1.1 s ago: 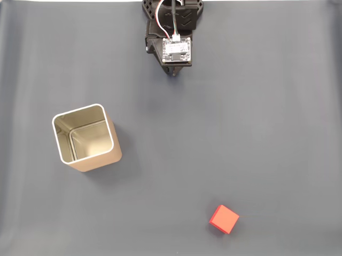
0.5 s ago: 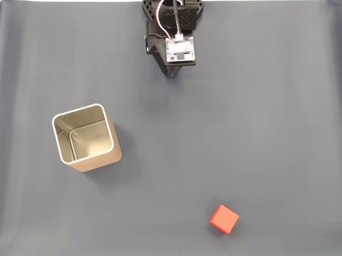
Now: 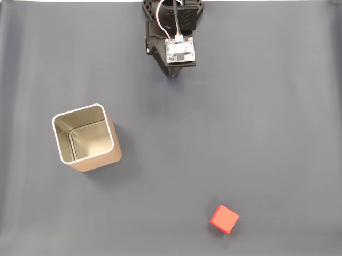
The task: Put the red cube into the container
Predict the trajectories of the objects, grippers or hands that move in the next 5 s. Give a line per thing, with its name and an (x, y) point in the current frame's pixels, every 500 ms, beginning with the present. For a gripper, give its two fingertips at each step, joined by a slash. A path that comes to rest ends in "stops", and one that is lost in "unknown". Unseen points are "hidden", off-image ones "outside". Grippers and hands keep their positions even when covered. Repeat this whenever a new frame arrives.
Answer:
red cube: (224, 219) (224, 219) (224, 219) (224, 219) (224, 219) (224, 219) (224, 220) (223, 218) (221, 214) (218, 210) (185, 190)
gripper: (167, 68)/(167, 68) (165, 91)/(165, 91) (163, 143)/(169, 143) (168, 192)/(214, 186) (188, 218)/(239, 206) (199, 233)/(250, 219) (206, 226)/(255, 211) (212, 225)/(255, 211) (210, 219)/(224, 214) (208, 211)/(220, 207) (186, 198)/(200, 197)

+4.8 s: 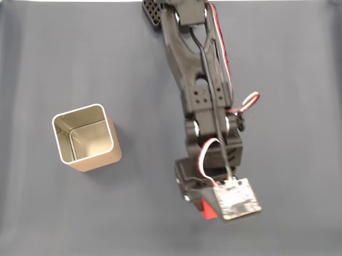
red cube: (214, 205) (142, 167) (115, 151) (88, 135) (72, 126) (99, 145) (83, 150) stops
gripper: (203, 205)/(216, 202) (136, 166)/(151, 169) (76, 127)/(89, 135) (68, 125)/(80, 134) (66, 124)/(78, 132) (63, 126)/(88, 144) (60, 123)/(103, 153) (59, 124)/(97, 151) (101, 126)/(101, 126) (158, 101)/(158, 101) (161, 96)/(161, 96)

